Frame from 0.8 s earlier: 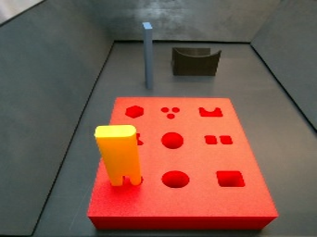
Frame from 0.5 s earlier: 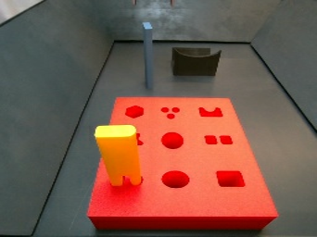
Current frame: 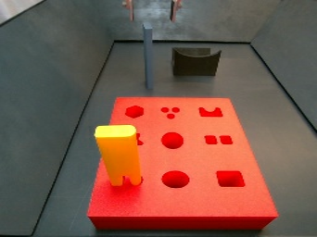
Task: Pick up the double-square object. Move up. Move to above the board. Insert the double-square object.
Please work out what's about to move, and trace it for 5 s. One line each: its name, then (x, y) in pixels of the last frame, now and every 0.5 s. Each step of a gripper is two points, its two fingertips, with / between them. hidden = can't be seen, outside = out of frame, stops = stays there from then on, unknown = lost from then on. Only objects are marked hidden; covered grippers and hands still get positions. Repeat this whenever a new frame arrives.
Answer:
blue double-square peg: (149, 56) (149, 56) (148, 56) (148, 54) (148, 45) (149, 35) (148, 18) (148, 3) (148, 0) (155, 8) (165, 23)
gripper: (171, 22)/(136, 22) (169, 38)/(134, 38) (161, 41)/(140, 41) (158, 40)/(142, 40) (158, 40)/(142, 41) (158, 23)/(141, 23) outside outside outside outside outside

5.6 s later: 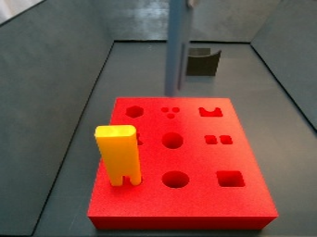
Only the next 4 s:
blue double-square peg: (178, 40) (201, 69) (212, 85) (218, 95) (232, 94) (234, 96) (233, 98) (231, 112) (227, 123)
gripper: (200, 5)/(171, 2) (225, 42)/(196, 36) (237, 68)/(211, 57) (237, 80)/(218, 66) (251, 84)/(239, 68) (249, 85)/(238, 69) (251, 89)/(237, 73) (246, 107)/(238, 90) (241, 118)/(233, 101)

